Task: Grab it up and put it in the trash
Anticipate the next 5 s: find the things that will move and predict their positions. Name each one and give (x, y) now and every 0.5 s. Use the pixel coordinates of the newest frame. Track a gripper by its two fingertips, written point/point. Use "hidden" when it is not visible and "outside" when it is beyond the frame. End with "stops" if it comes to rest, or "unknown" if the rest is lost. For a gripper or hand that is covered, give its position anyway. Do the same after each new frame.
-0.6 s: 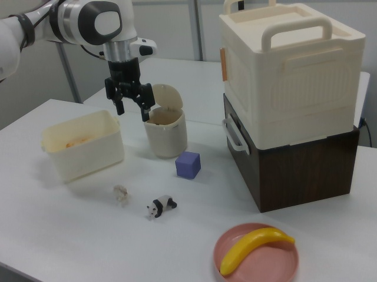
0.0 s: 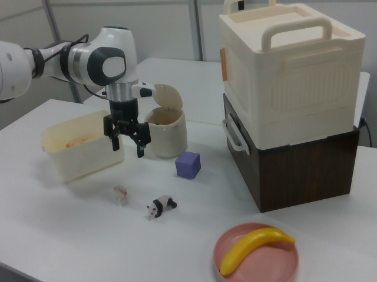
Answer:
crumpled paper ball: (121, 194) (121, 194) (121, 194) (121, 194) (121, 194) (121, 193) (129, 175) hidden hidden hidden hidden
gripper: (141, 158)/(118, 152) (140, 152)/(117, 147) (140, 151)/(116, 146) (136, 161)/(111, 155) (134, 179)/(110, 174) (128, 201)/(107, 198) (128, 186)/(124, 186) (141, 126)/(140, 126) (157, 112)/(154, 112) (166, 114)/(149, 110) (140, 120)/(122, 117)

